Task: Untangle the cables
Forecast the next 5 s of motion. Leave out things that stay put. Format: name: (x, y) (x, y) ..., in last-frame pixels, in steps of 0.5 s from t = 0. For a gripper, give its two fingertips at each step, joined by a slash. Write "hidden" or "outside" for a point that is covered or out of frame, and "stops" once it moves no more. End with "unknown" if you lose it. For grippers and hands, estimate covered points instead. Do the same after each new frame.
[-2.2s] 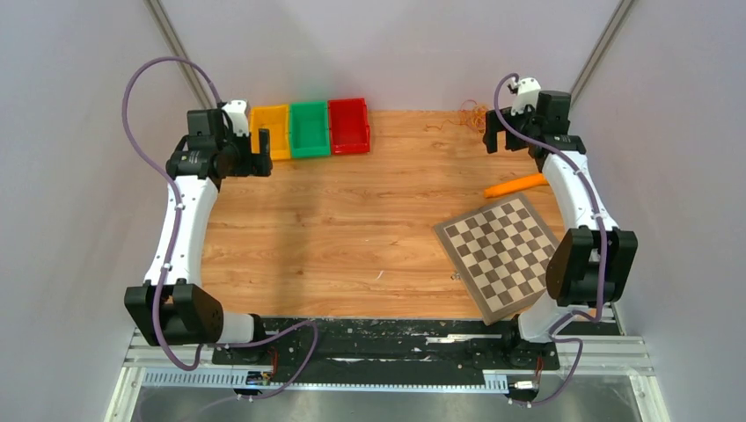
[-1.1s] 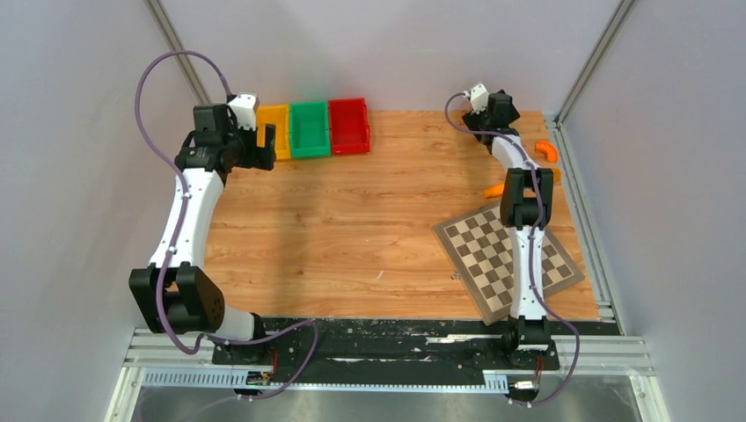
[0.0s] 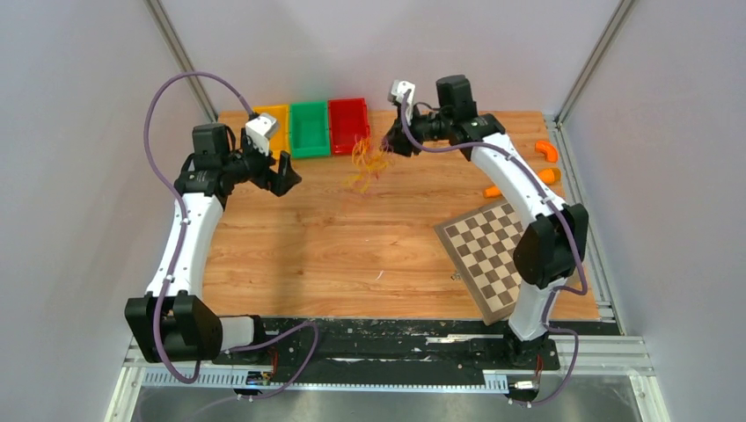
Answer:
yellow cable: (366, 166) (361, 224) (354, 264) (354, 233) (356, 198) (356, 184) (356, 185) (356, 186) (350, 184) (302, 221) (314, 210)
orange cable: (367, 166) (365, 241) (363, 291) (362, 275) (362, 255) (371, 230) (377, 209) (383, 189) (381, 188) (321, 211) (322, 206)
pink cable: (371, 163) (366, 222) (361, 262) (366, 228) (372, 187) (382, 164) (374, 167) (365, 170) (359, 174) (313, 213) (324, 207)
pink cable: (371, 163) (366, 222) (361, 262) (367, 228) (374, 189) (384, 168) (376, 171) (368, 174) (362, 177) (315, 215) (326, 210)
robot's left gripper: (277, 162)/(300, 178) (306, 212)/(320, 228) (311, 231)/(323, 247) (311, 206)/(326, 227) (329, 210)/(329, 210) (272, 226)/(272, 226) (260, 242)/(260, 242) (312, 175)/(328, 198) (344, 174)/(344, 174) (286, 212)/(286, 212) (316, 178)/(316, 178)
robot's right gripper: (382, 148)/(384, 140) (388, 218)/(398, 207) (358, 254)/(362, 246) (353, 204)/(353, 203) (362, 181)/(362, 180) (427, 125)/(427, 124) (437, 117)/(438, 117) (374, 148)/(374, 147) (378, 143)/(378, 142) (441, 105)/(452, 101) (346, 184)/(359, 164)

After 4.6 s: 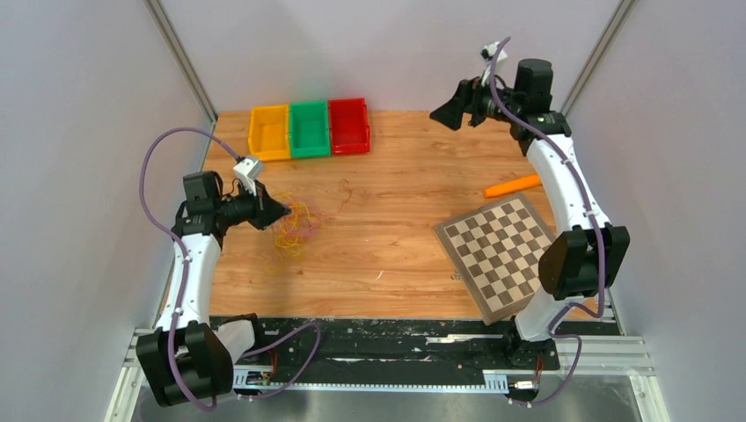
yellow cable: (291, 230) (319, 205) (334, 184) (352, 170) (409, 186) (380, 184) (366, 172) (366, 158) (369, 175) (371, 194) (373, 204)
orange cable: (308, 216) (326, 203) (336, 190) (352, 180) (411, 187) (373, 187) (340, 185) (317, 182) (313, 204) (310, 227) (314, 242)
pink cable: (303, 223) (329, 203) (333, 174) (337, 161) (406, 179) (374, 173) (356, 153) (353, 133) (354, 169) (356, 209) (353, 229)
pink cable: (305, 224) (331, 206) (337, 179) (348, 166) (412, 183) (377, 177) (359, 157) (358, 134) (362, 167) (367, 203) (369, 223)
robot's left gripper: (291, 210)/(291, 210) (322, 175)/(322, 175) (320, 165)/(320, 165) (282, 156)/(282, 156) (243, 164)/(243, 164) (288, 185)/(307, 202) (331, 190)/(333, 192) (283, 234)/(283, 234) (254, 224)/(254, 224) (277, 211)/(277, 211) (249, 214)/(268, 222)
robot's right gripper: (429, 115)/(448, 106) (333, 183)/(348, 163) (347, 166)/(349, 164) (378, 155)/(379, 154) (441, 156)/(443, 156) (382, 138)/(382, 137) (356, 114)/(356, 112) (392, 69)/(393, 67) (411, 63)/(412, 63) (428, 130)/(447, 123) (413, 173)/(434, 159)

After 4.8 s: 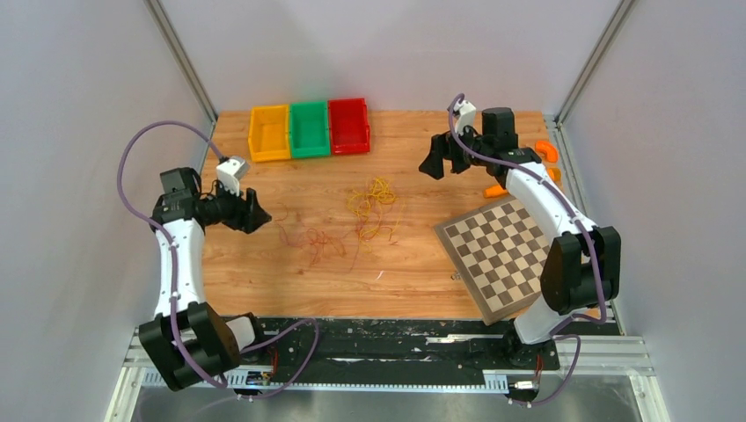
pink cable: (354, 231) (351, 225) (347, 222) (342, 211) (330, 170) (324, 151) (318, 132) (312, 113) (304, 124) (280, 91) (282, 92)
robot's left gripper: (256, 209)/(272, 217) (256, 220)/(273, 222) (290, 214)/(307, 221) (308, 214)/(308, 214) (301, 115)/(301, 115) (303, 68)/(303, 68) (275, 40)/(275, 40) (259, 137)/(259, 137) (278, 147)/(278, 147) (253, 32)/(253, 32) outside
robot's right gripper: (419, 169)/(441, 157) (399, 187)/(416, 171) (385, 196)/(399, 179) (382, 186)/(397, 168) (347, 148)/(359, 122) (300, 146)/(306, 119) (301, 137)/(302, 135) (304, 68)/(304, 67) (313, 101)/(313, 100) (318, 166)/(330, 137) (299, 160)/(311, 134)

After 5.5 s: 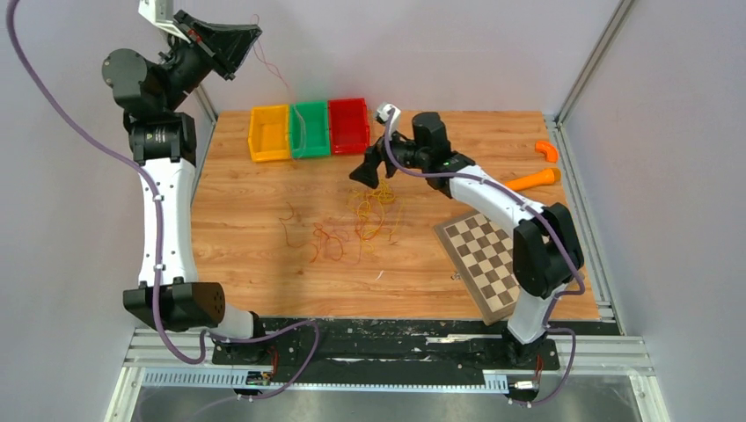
pink cable: (284, 92) (288, 89) (293, 77) (298, 74) (310, 115) (308, 121) (308, 128) stops
pink cable: (369, 223) (369, 223) (369, 223) (369, 223) (369, 223) (369, 223) (369, 223) (369, 223) (369, 223) (368, 218) (358, 185)
robot's left gripper: (257, 26)/(257, 26) (267, 33)/(267, 33) (273, 10)/(273, 10) (271, 1)/(271, 1) (293, 75)/(293, 75) (296, 90)/(296, 90) (305, 121)/(309, 121) (282, 95)/(306, 103) (313, 189)/(324, 200) (343, 211)/(347, 214) (343, 158)/(343, 158)
robot's right gripper: (349, 176)/(365, 154) (386, 171)/(406, 153) (407, 161)/(428, 147) (408, 156)/(430, 143) (409, 160)/(430, 148) (411, 160)/(432, 148) (412, 163)/(433, 151) (410, 165)/(429, 153) (382, 193)/(398, 178) (380, 200)/(395, 186) (370, 188)/(383, 170)

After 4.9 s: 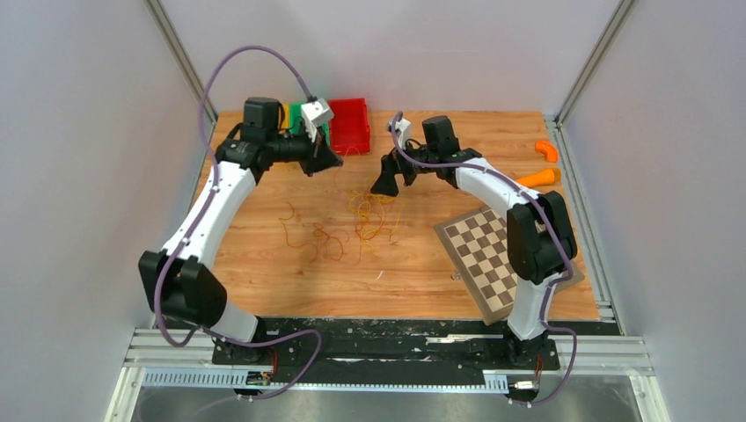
pink cable: (359, 190) (335, 131) (310, 80) (294, 73) (287, 66) (284, 75) (309, 111) (334, 145) (337, 156) (336, 164) (337, 169)
robot's left gripper: (343, 163)/(343, 163) (328, 96)/(328, 96) outside outside outside outside (265, 55)/(265, 55) (316, 130)/(316, 130) (327, 139)/(327, 139) (328, 143)/(329, 144) (328, 139)/(331, 146)
robot's right gripper: (371, 191)/(385, 173) (362, 182)/(375, 161) (364, 190)/(378, 172) (357, 177)/(370, 158) (344, 167)/(349, 155) (344, 170)/(346, 166) (340, 123)/(341, 122) (330, 126)/(330, 125) (321, 154)/(321, 153) (318, 160)/(319, 159) (317, 163)/(317, 162)

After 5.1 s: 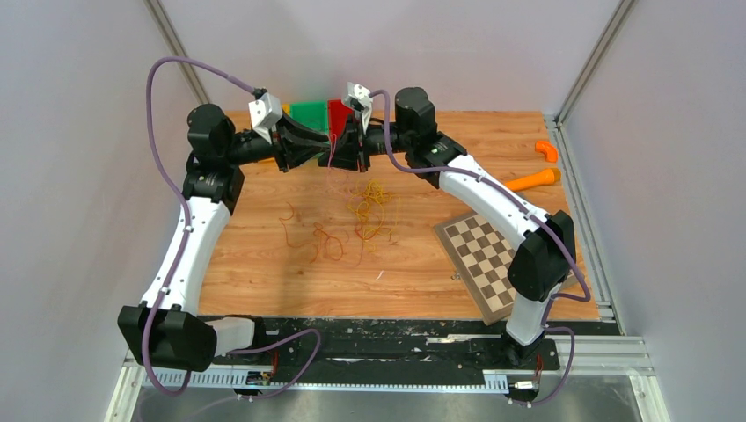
pink cable: (338, 170) (340, 170) (338, 165) (335, 160) (334, 139) (320, 116) (306, 115) (309, 123) stops
robot's left gripper: (329, 139)/(331, 146) (329, 134)/(333, 147) (330, 136)/(333, 144) (331, 135)/(331, 135) (321, 101)/(321, 101) (299, 64)/(299, 64) (293, 69)/(293, 69) (300, 99)/(300, 99) (310, 120)/(310, 120) (309, 128)/(319, 139) (300, 107)/(310, 119)
robot's right gripper: (317, 164)/(317, 163) (319, 166)/(319, 165) (320, 164)/(320, 163) (321, 168)/(321, 165) (342, 162)/(353, 136) (401, 129)/(427, 112) (420, 137)/(447, 122) (427, 146)/(455, 133) stops

